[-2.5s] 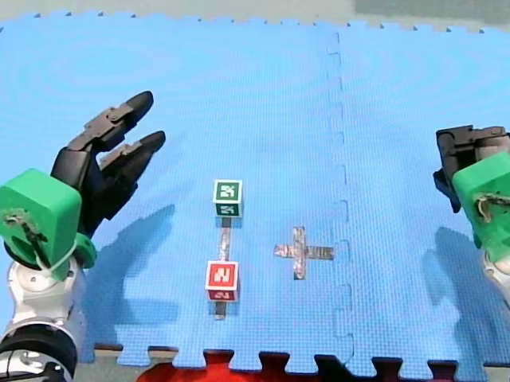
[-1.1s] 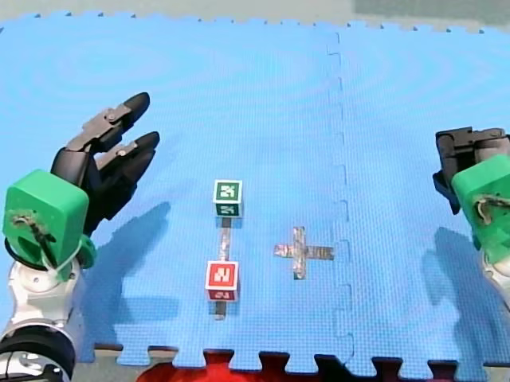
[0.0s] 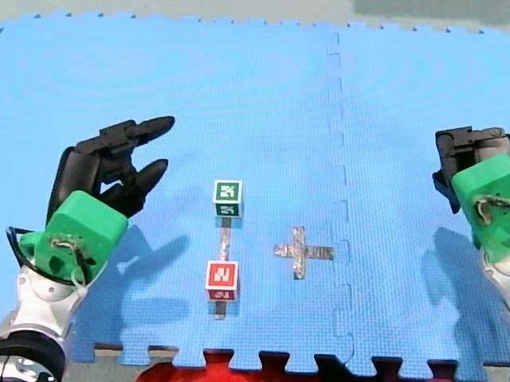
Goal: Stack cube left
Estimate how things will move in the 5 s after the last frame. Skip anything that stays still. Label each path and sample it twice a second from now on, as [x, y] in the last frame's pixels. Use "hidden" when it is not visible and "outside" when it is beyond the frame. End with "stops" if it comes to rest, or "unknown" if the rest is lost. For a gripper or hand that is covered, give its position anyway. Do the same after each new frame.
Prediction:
robot's left hand: [154, 181] [157, 231] [154, 230] [161, 230] [182, 249] [191, 262] [175, 281] [165, 282] [170, 288] [181, 297] [204, 288]

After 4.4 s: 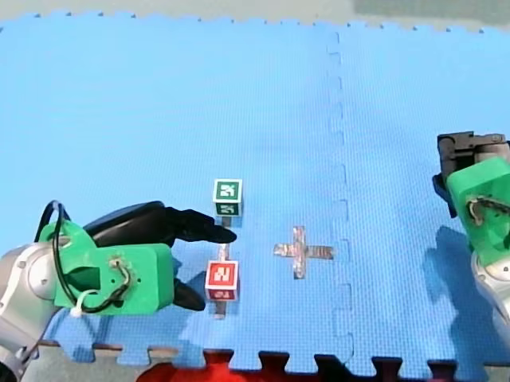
red cube: [222, 281] [222, 281] [222, 278] [220, 274] [220, 273] [228, 263] [236, 252] [255, 231] [293, 203] [298, 207] [292, 194]
robot's left hand: [179, 295] [201, 287] [217, 284] [204, 290] [191, 296] [199, 278] [206, 267] [224, 247] [256, 221] [264, 222] [272, 203]

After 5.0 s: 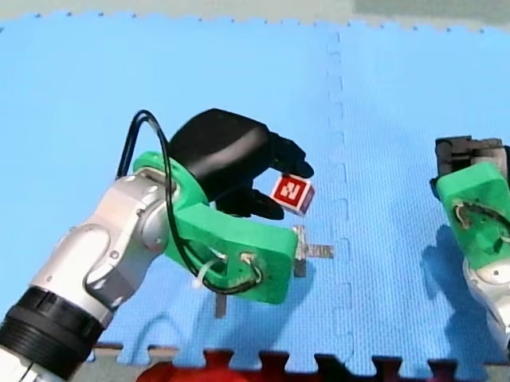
red cube: [292, 194] [290, 195] [287, 196] [286, 201] [286, 209] [287, 220] [292, 231] [294, 231] [292, 230] [292, 231] [297, 235]
robot's left hand: [272, 204] [271, 198] [270, 207] [273, 213] [266, 220] [258, 229] [259, 237] [259, 237] [259, 235] [258, 235] [262, 239]
robot's right hand: [422, 170] [423, 166] [422, 165] [423, 164] [421, 167] [421, 169] [418, 169] [417, 170] [412, 169] [411, 168] [409, 165]

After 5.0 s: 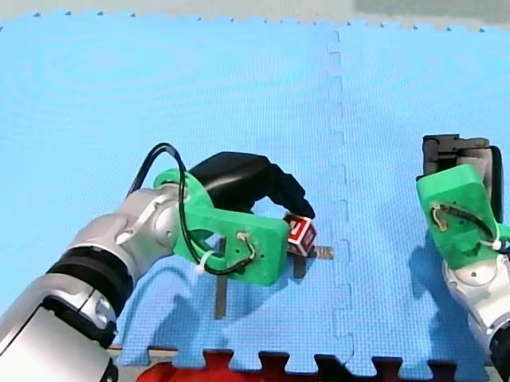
red cube: [297, 235] [302, 240] [303, 244] [298, 243] [295, 236] [292, 230] stops
robot's left hand: [262, 239] [266, 245] [266, 250] [260, 251] [255, 246] [270, 240] [273, 245] [266, 251] [239, 222] [247, 214] [221, 193]
robot's right hand: [409, 165] [406, 165] [407, 165] [410, 168] [410, 167] [408, 167] [406, 168] [407, 169] [408, 171] [405, 173] [407, 176]

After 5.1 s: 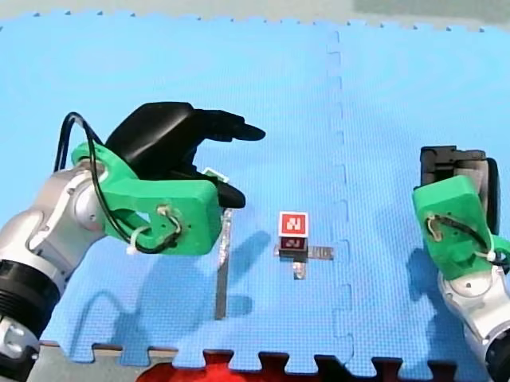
robot's left hand: [215, 192] [201, 191] [190, 190] [188, 191] [198, 186] [180, 199] [177, 197] [186, 200] [199, 188] [197, 210] [190, 213]
robot's right hand: [406, 176] [411, 176] [417, 177] [422, 180] [426, 180] [429, 179] [432, 177] [435, 177] [435, 179] [440, 181] [444, 179]

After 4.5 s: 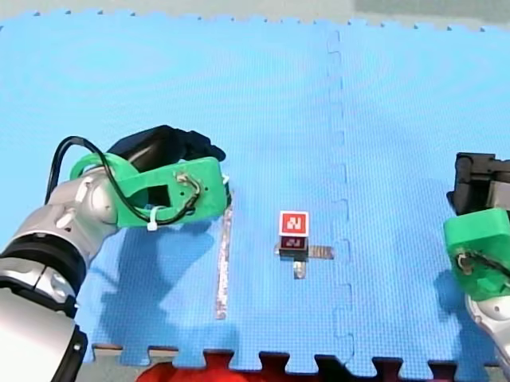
green cube: [212, 189] [212, 189] [212, 189] [211, 192] [208, 197] [210, 198] [214, 200] hidden hidden [215, 200] [215, 200]
robot's left hand: [198, 208] [191, 212] [185, 211] [186, 203] [187, 203] [189, 203] [208, 188] [214, 182] [210, 188] [192, 198] [175, 204]
robot's right hand: [439, 181] [444, 180] [446, 180] [447, 181] [447, 180] [446, 180] [445, 186] [443, 191] [442, 192] [444, 191] [446, 189]

